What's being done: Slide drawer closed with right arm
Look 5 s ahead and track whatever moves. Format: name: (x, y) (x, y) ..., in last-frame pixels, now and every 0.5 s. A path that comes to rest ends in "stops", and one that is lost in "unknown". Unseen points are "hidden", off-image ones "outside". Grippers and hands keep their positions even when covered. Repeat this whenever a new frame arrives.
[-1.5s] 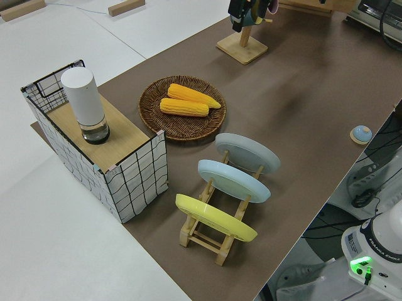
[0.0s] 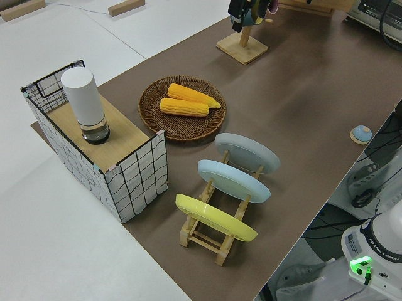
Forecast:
wooden drawer: (325, 3) (334, 2) (342, 1) hidden hidden hidden hidden hidden hidden hidden hidden

